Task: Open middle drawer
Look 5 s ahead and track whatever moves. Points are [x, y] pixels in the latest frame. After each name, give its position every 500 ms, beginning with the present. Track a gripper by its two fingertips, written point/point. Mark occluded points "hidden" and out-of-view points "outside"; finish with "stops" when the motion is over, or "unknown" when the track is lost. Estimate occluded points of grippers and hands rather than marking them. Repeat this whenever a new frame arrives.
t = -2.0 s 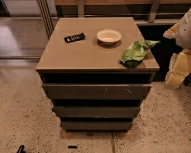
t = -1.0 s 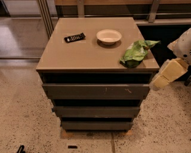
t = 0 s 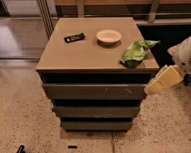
robot gripper: [147, 92]/[147, 85] [132, 106]/[133, 101] [124, 110]/[126, 105] [124, 110]/[125, 106] [119, 113]/[121, 110] [113, 116]/[115, 114] [109, 118]/[110, 115] [108, 119]/[110, 117] [109, 120]/[111, 117] [110, 120]/[112, 118] [114, 119]/[116, 117]

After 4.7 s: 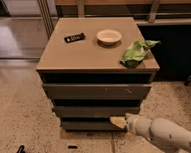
robot gripper: [111, 120]/[112, 118] [116, 118]/[118, 116] [117, 117]/[118, 115] [115, 115]/[117, 113] [113, 111]/[115, 109] [114, 111]/[115, 108] [115, 108]/[117, 106] [116, 105]/[118, 103] stops

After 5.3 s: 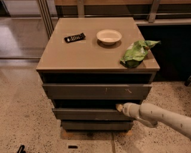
gray drawer: [96, 111] [96, 115] [97, 117] [97, 117] [97, 118] [97, 119] [97, 119] [97, 121] [97, 123] [97, 124] [97, 126]
robot gripper: [116, 107]/[118, 105] [114, 113]/[115, 110] [116, 116]/[117, 113] [118, 118]/[119, 115] [118, 119]/[118, 116] [117, 121]/[118, 118] [118, 122]/[118, 119] [118, 124]/[118, 121] [118, 129]/[119, 126] [120, 131]/[120, 128] [120, 131]/[120, 127]

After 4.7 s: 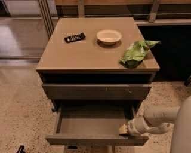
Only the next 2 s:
robot gripper: [120, 133]/[120, 129] [120, 130]/[120, 126] [120, 125]/[119, 122] [118, 121]/[118, 118] [116, 122]/[116, 119]

